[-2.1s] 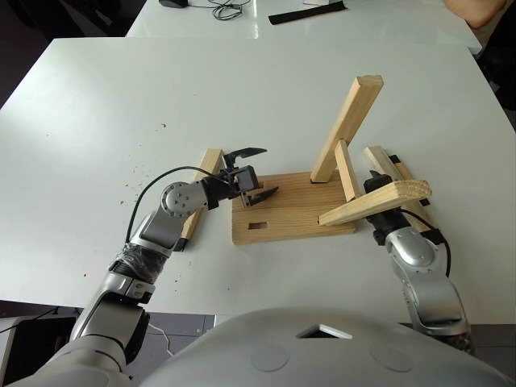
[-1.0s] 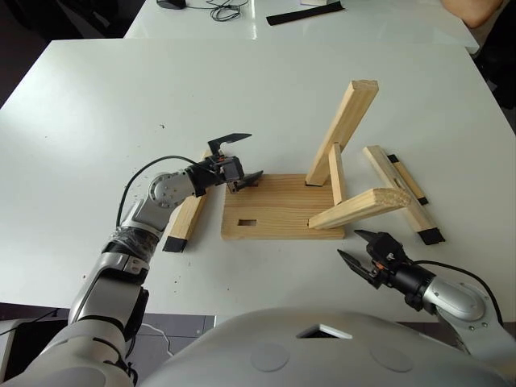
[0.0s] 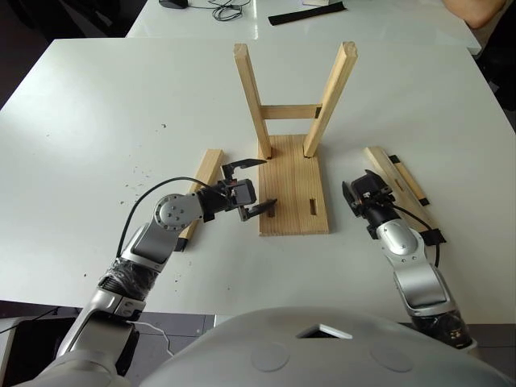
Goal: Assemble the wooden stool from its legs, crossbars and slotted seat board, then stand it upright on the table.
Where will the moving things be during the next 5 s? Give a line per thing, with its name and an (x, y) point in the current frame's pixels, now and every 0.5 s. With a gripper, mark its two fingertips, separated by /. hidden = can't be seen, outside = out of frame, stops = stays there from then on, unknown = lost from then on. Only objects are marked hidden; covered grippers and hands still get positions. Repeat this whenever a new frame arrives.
slotted seat board with two joined legs: (293, 151) (293, 151) (292, 153) (291, 157) (291, 162) stops
slotted wooden leg with black tip: (403, 195) (403, 195) (403, 195) (403, 195) (403, 195) (403, 195) (403, 195) (399, 195) (379, 197) stops
left gripper: (267, 161)/(277, 199) (223, 156)/(240, 191) (230, 170)/(246, 205) (236, 183)/(250, 217) (236, 191)/(250, 227) (228, 179)/(246, 214) (219, 163)/(243, 194) (223, 162)/(247, 193) (226, 163)/(249, 195) (228, 165)/(252, 197) (229, 165)/(254, 196)
right gripper: (343, 181)/(365, 169) (335, 201)/(356, 185) (327, 216)/(345, 198) (320, 229)/(337, 210) (321, 236)/(337, 216) (356, 214)/(377, 198) (407, 179)/(435, 169) (417, 184)/(444, 176) (391, 193)/(416, 184) (394, 188)/(419, 180) (399, 186)/(421, 179)

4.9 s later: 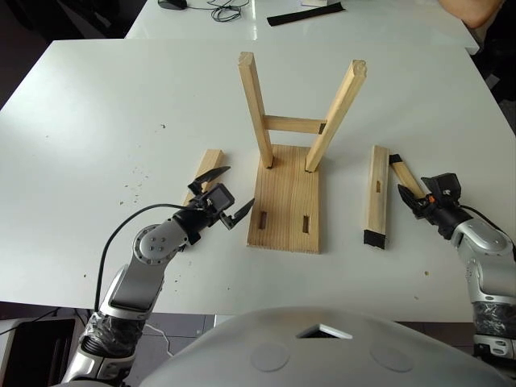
short wooden crossbar with black ends: (408, 179) (408, 178) (435, 134) (348, 90) (329, 120) (315, 145) (309, 162) (305, 161) (301, 157) (219, 149) (182, 168)
left gripper: (231, 167)/(255, 198) (226, 155)/(252, 185) (236, 116)/(265, 145) (331, 101)/(351, 146) (333, 107)/(349, 158) (336, 121)/(348, 172) (342, 144)/(349, 189) (336, 145)/(341, 178) (327, 140)/(332, 160) (243, 138)/(243, 156) (201, 162)/(200, 178)
right gripper: (397, 185)/(422, 177) (404, 186)/(419, 182) (431, 147)/(446, 141) (360, 124)/(373, 104) (342, 157)/(350, 133) (330, 183)/(334, 156) (329, 199)/(328, 168) (326, 200)/(326, 170) (322, 197)/(325, 168) (332, 201)/(343, 180) (338, 196)/(353, 178)

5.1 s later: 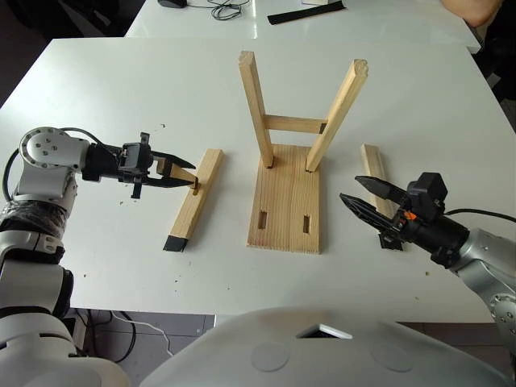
slotted wooden leg with black tip: (194, 199) (198, 202) (200, 204) (200, 205) (201, 206) (209, 206) (217, 207) (222, 207) stops
short wooden crossbar with black ends: (177, 173) (177, 173) (177, 178) (181, 183) (185, 188) (195, 184) (204, 181) (210, 179) stops
left gripper: (196, 168)/(194, 183) (196, 168)/(194, 183) (195, 172)/(194, 188) (199, 178)/(197, 193) (204, 183)/(201, 198) (212, 181)/(210, 199) (221, 179)/(219, 199) (224, 175)/(225, 199) (220, 165)/(225, 196) (222, 116)/(234, 141) (228, 96)/(242, 115)
right gripper: (339, 194)/(355, 177) (337, 201)/(352, 184) (332, 202)/(348, 186) (331, 203)/(346, 187) (331, 203)/(346, 187) (329, 206)/(344, 189) (328, 208)/(342, 191) (327, 209)/(341, 191) (329, 208)/(342, 190) stops

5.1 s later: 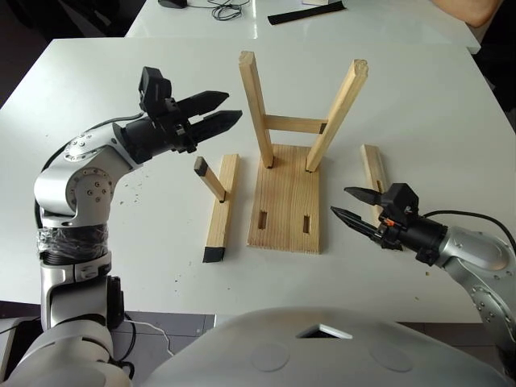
slotted wooden leg with black tip: (222, 207) (223, 208) (223, 209) (220, 207) (218, 206) (206, 192) (206, 192) (199, 168) (192, 143) (185, 119) (284, 121)
short wooden crossbar with black ends: (210, 179) (212, 180) (213, 181) (213, 180) (213, 178) (201, 165) (201, 165) (187, 140) (173, 115) (159, 90) (208, 82)
left gripper: (229, 94)/(243, 112) (237, 103)/(249, 121) (241, 120)/(253, 140) (235, 172)/(244, 193) (228, 223)/(235, 247) (196, 190)/(207, 210) (181, 183)/(206, 199) (178, 165)/(202, 177) (176, 147)/(198, 155) (173, 129)/(193, 132) (242, 139)/(260, 160)
right gripper: (331, 206)/(344, 189) (329, 210)/(343, 192) (329, 213)/(342, 196) (331, 215)/(345, 198) (333, 217)/(348, 201) (334, 221)/(350, 206) (340, 222)/(358, 206) (340, 218)/(357, 203) (340, 215)/(357, 199) (339, 211)/(356, 195) (372, 181)/(376, 139)

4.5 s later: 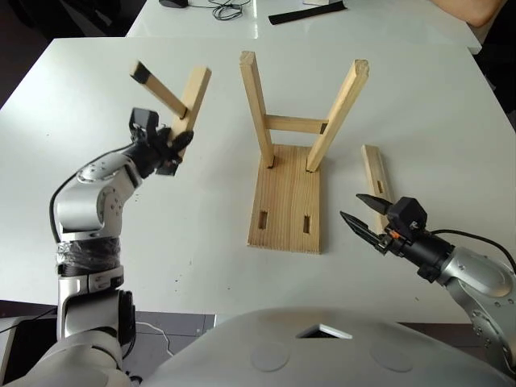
slotted wooden leg with black tip: (185, 119) (284, 121) (351, 125) (387, 130) (384, 139) (379, 146) (373, 164) (362, 201) (358, 205) (356, 205) (353, 205)
short wooden crossbar with black ends: (159, 90) (208, 82) (244, 85) (268, 96) (273, 113) (274, 124) (288, 153) (295, 199) (291, 201) stops
left gripper: (173, 129)/(193, 132) (242, 139)/(260, 160) (284, 148)/(301, 181) (306, 155)/(322, 193) (308, 162)/(325, 198) (305, 168)/(318, 204) (286, 179)/(294, 214) (249, 193)/(257, 227) (243, 187)/(251, 218) stops
right gripper: (339, 211)/(356, 195) (372, 181)/(376, 139) (372, 168)/(369, 118) (351, 171)/(345, 121) (334, 179)/(329, 137) (332, 176)/(331, 146) (335, 190)/(336, 162) (335, 221)/(336, 193) (331, 224)/(332, 195) (328, 224)/(330, 195) (326, 224)/(328, 195)

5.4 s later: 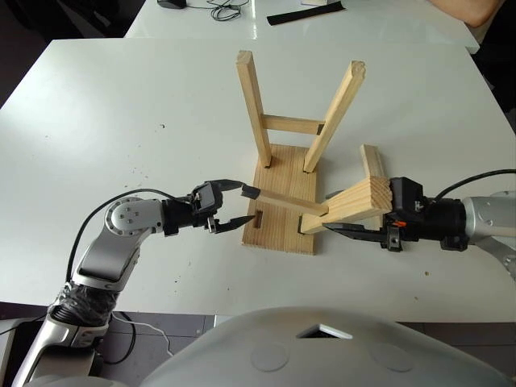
slotted wooden leg with black tip: (349, 206) (341, 205) (334, 199) (339, 200) stops
slotted wooden leg with black tip: (381, 198) (381, 198) (377, 198) (381, 198) (381, 198) (381, 198) (381, 198) (383, 183) (401, 116) (403, 33) (369, 40)
left gripper: (246, 184)/(256, 216) (248, 186)/(256, 218) (242, 187)/(251, 217) (205, 144)/(224, 171) (198, 122)/(221, 145) (191, 100)/(218, 119) (185, 78)/(215, 93) (183, 68)/(214, 83) (214, 37)/(244, 47) (289, 14)/(314, 30) (330, 34)/(352, 70)
right gripper: (322, 224)/(325, 197) (317, 222)/(320, 194) (313, 218)/(318, 193) (381, 197)/(403, 177) (373, 204)/(400, 190) (365, 211)/(397, 204) (357, 218)/(393, 218) (370, 204)/(397, 204) (393, 147)/(421, 141) (403, 82)/(435, 61) (384, 96)/(410, 65)

